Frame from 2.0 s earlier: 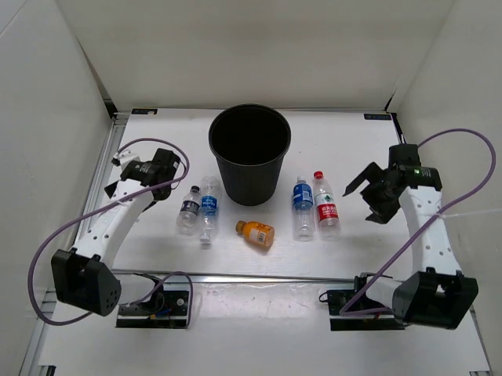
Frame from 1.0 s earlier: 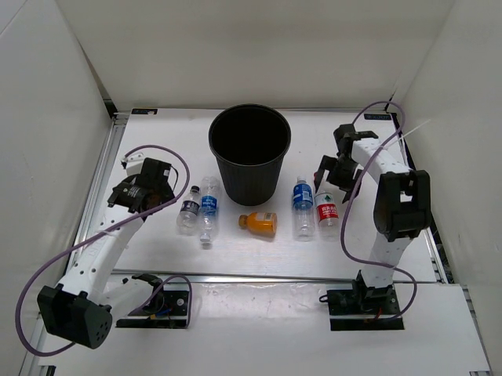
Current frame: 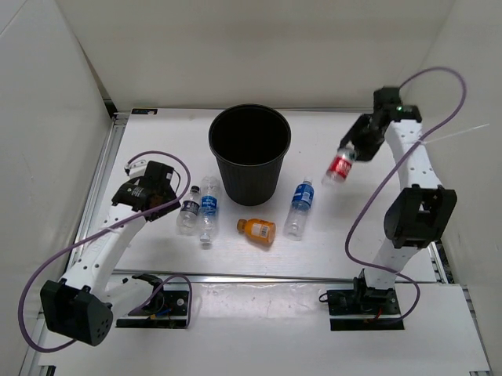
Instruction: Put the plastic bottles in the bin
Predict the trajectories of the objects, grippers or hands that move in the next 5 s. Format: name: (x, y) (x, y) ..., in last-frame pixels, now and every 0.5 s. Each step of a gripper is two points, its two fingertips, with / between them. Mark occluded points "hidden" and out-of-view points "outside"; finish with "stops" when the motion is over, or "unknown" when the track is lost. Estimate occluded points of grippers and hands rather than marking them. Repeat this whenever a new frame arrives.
clear bottle with red label: (342, 162) (299, 80) (253, 116) (237, 153) (242, 156) stops
small clear bottle with black label: (189, 210) (189, 210) (189, 210) (189, 210) (194, 210) (201, 210) (201, 210) (201, 210) (197, 208) (170, 172) (182, 103)
clear bottle with blue label: (209, 210) (209, 210) (209, 210) (209, 210) (213, 210) (222, 208) stops
robot's left gripper: (142, 219)/(168, 207) (147, 208)/(173, 198) (147, 202)/(173, 192) (149, 206)/(174, 196) (161, 208)/(186, 201) (166, 207)/(191, 200) (176, 197)/(199, 189) (185, 211)/(207, 203) (194, 217)/(208, 212) (171, 182)/(185, 173) (183, 86)/(196, 77)
robot's right gripper: (339, 150)/(352, 160) (287, 68)/(297, 77) (254, 94)/(274, 103) (284, 83)/(308, 92) (294, 96)/(319, 105) (299, 100)/(323, 109) (296, 102)/(320, 111) (295, 107)/(319, 116) (299, 109)/(323, 119) (299, 113)/(323, 123) (299, 114)/(322, 125)

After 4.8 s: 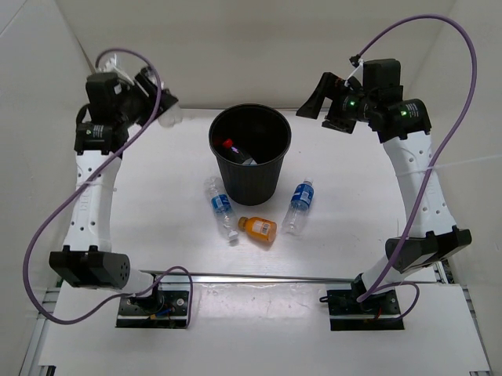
small clear bottle with black label: (160, 99) (222, 111) (257, 157) (256, 160) (256, 161) (256, 161) (256, 161) (256, 161) hidden hidden hidden
clear bottle with blue label: (300, 208) (300, 208) (300, 208) (299, 208) (306, 202) (310, 141) (282, 111) (256, 140) (255, 147) stops
clear bottle with blue label: (222, 208) (222, 208) (222, 208) (222, 208) (222, 208) (222, 208) (222, 208) (222, 208) (222, 208) (222, 209) (215, 220)
robot's left gripper: (164, 110)/(177, 99) (235, 105)/(247, 97) (238, 127)/(258, 118) (168, 164)/(192, 151) (154, 184)/(178, 169) (151, 189)/(174, 173) (151, 196)/(174, 181) (167, 200)/(186, 184) (201, 203)/(221, 191) (208, 212)/(227, 202) (212, 217)/(224, 211)
robot's right gripper: (299, 112)/(322, 123) (308, 120)/(331, 132) (321, 149)/(343, 166) (297, 184)/(318, 199) (296, 198)/(311, 206) (329, 87)/(342, 99) (260, 98)/(274, 104) (271, 87)/(296, 94) (301, 89)/(326, 98) (314, 93)/(340, 103) (313, 102)/(338, 112)

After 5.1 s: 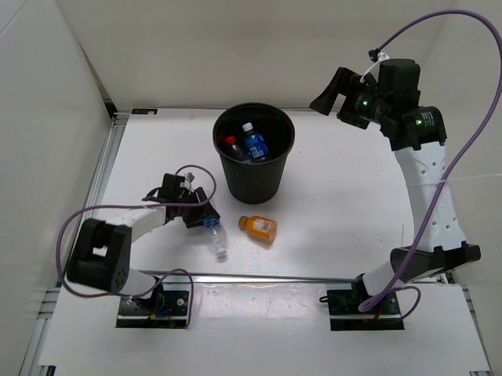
clear bottle with blue label: (213, 224) (189, 147) (212, 98) (244, 110) (268, 142) (270, 144) stops
small orange bottle: (259, 227) (259, 227) (259, 227) (259, 227) (259, 227) (259, 228) (258, 233) (256, 227) (251, 220) (238, 119) (247, 150)
robot's left gripper: (207, 222)/(218, 215) (183, 144)/(196, 137) (204, 88)/(217, 80) (236, 104)/(254, 94) (189, 127)/(213, 117) (148, 184)/(173, 169) (139, 200)/(165, 187) (138, 208)/(165, 196) (132, 213)/(159, 199) (130, 214)/(157, 200) (128, 213)/(154, 199)
robot's right gripper: (312, 104)/(338, 114) (309, 107)/(334, 118) (309, 113)/(334, 124) (327, 125)/(352, 138) (296, 169)/(322, 166) (265, 238)/(280, 214) (256, 245)/(269, 221) (254, 237)/(265, 222) (239, 232)/(250, 217) (245, 112)/(264, 103) (239, 130)/(267, 118)

